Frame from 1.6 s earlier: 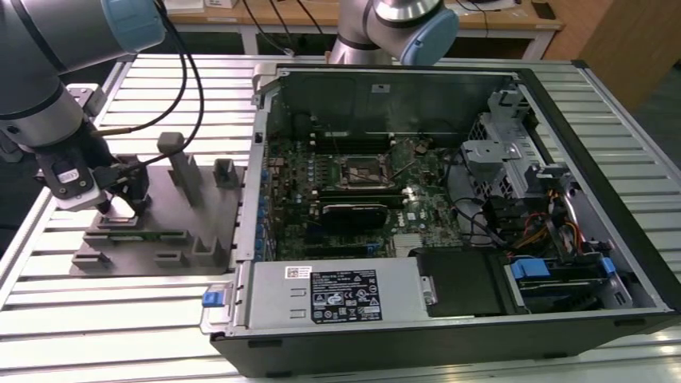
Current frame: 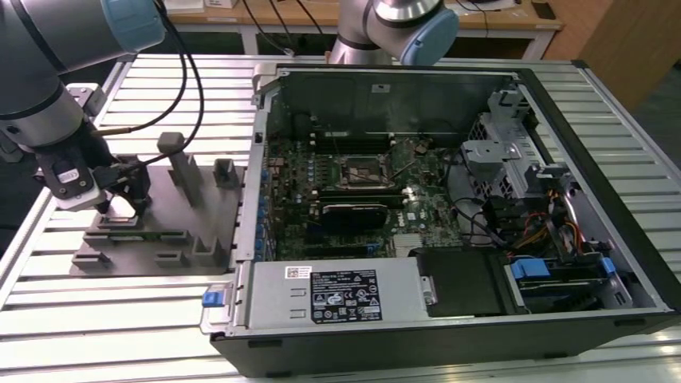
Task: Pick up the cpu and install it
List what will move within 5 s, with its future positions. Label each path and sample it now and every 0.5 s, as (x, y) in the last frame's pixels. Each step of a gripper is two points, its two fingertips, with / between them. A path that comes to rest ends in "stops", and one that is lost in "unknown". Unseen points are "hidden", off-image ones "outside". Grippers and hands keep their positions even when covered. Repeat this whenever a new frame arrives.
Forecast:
square silver CPU: (121, 206) (121, 206) (121, 206) (121, 206) (120, 205) (118, 202) (115, 200) (112, 196) (108, 191) (104, 187) (100, 181)
gripper: (143, 212)/(114, 212) (145, 212)/(112, 212) (145, 212)/(112, 212) (143, 212)/(114, 212) (143, 212)/(115, 212) (142, 211)/(114, 211) (140, 207)/(111, 207) (136, 203)/(107, 203) (133, 198)/(104, 198) (130, 194)/(100, 194) (127, 189)/(96, 189)

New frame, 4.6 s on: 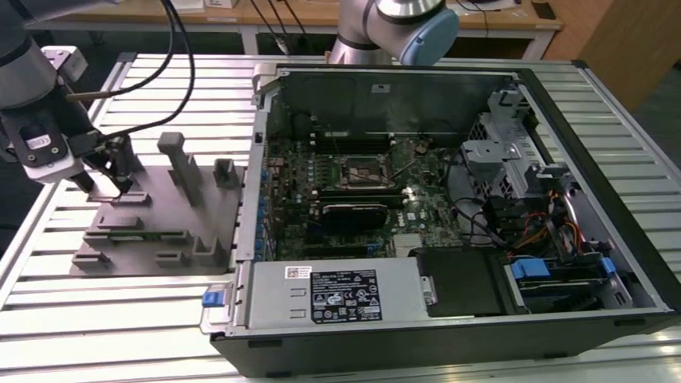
square silver CPU: (103, 186) (99, 180) (94, 174) (90, 168) (84, 161) (77, 152) (70, 144) (62, 135) (56, 126) (49, 118) (43, 110)
gripper: (130, 193)/(99, 193) (126, 188)/(95, 188) (123, 183)/(91, 183) (118, 177)/(86, 177) (114, 169)/(81, 169) (108, 161)/(74, 161) (103, 153)/(68, 153) (97, 145)/(61, 144) (91, 136)/(54, 136) (86, 128)/(48, 128) (80, 119)/(41, 119)

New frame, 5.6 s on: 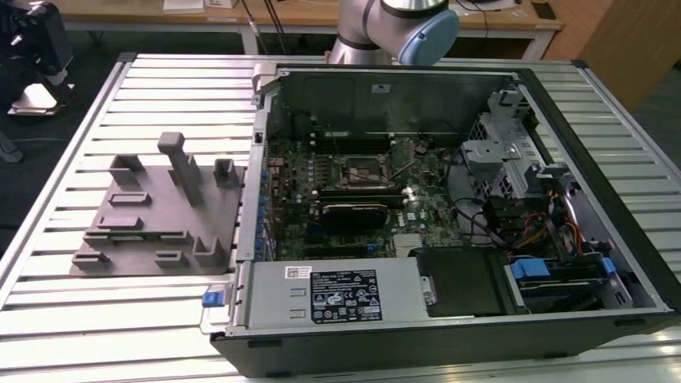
square silver CPU: (34, 100) (34, 100) (41, 100) (49, 100) (57, 100) (76, 99) (94, 99) (113, 98) (131, 98) (148, 98) (161, 98)
gripper: (73, 109)/(33, 109) (73, 109)/(33, 108) (78, 109)/(38, 108) (86, 109)/(46, 108) (94, 108)/(54, 108) (108, 108)/(68, 108) (124, 108)/(85, 108) (143, 108)/(104, 108) (163, 108)/(124, 108) (179, 108)/(140, 108) (192, 108)/(153, 108)

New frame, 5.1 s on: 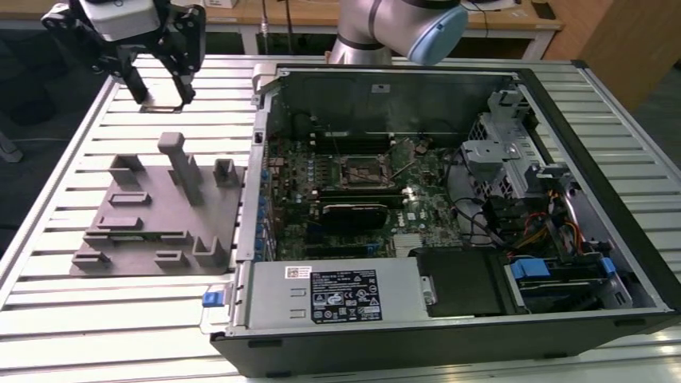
square silver CPU: (163, 98) (182, 97) (193, 97) (206, 97) (218, 97) (229, 97) (241, 96) (254, 96) (270, 95) (287, 95) (305, 95)
gripper: (194, 108)/(156, 108) (210, 108)/(172, 108) (221, 108)/(183, 108) (231, 108)/(193, 108) (242, 108)/(205, 107) (254, 107)/(216, 107) (266, 107)/(229, 107) (279, 107)/(241, 106) (293, 106)/(256, 106) (308, 106)/(272, 106) (326, 106)/(289, 106)

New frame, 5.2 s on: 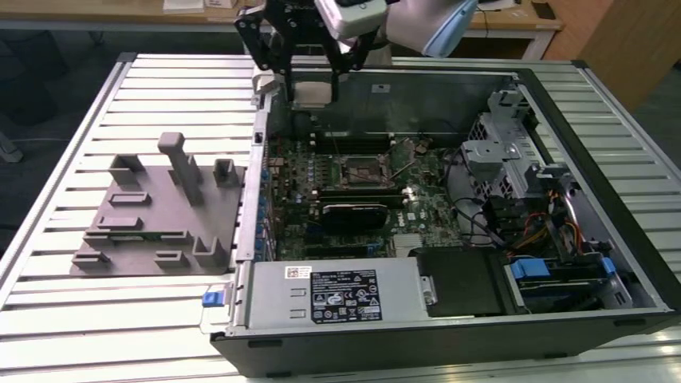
square silver CPU: (312, 95) (333, 98) (348, 102) (359, 107) (364, 112) (369, 117) (374, 122) (376, 125) (376, 129) (377, 132) (376, 135)
gripper: (333, 106)/(297, 106) (350, 108)/(314, 107) (365, 111)/(330, 111) (374, 117)/(339, 116) (380, 122)/(346, 121) (384, 126)/(351, 126) (388, 131)/(356, 130) (391, 134)/(359, 134) (392, 137)/(361, 136) (391, 139)/(360, 139) (390, 142)/(360, 141)

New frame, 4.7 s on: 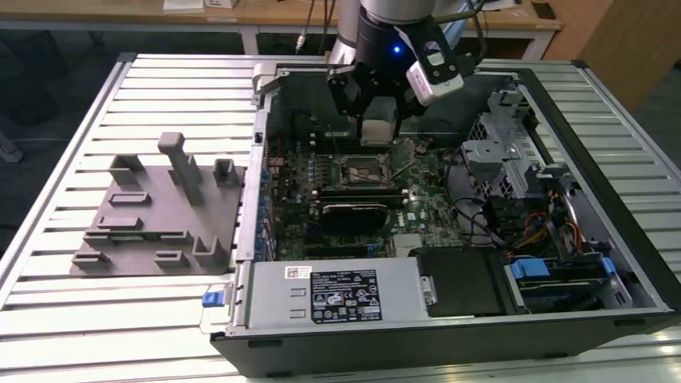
square silver CPU: (377, 133) (375, 136) (374, 140) (373, 143) (372, 146) (372, 149) stops
gripper: (391, 140)/(360, 140) (389, 143)/(359, 143) (388, 146)/(359, 146) (387, 150)/(358, 149) (386, 153)/(357, 152) (384, 156)/(356, 156) stops

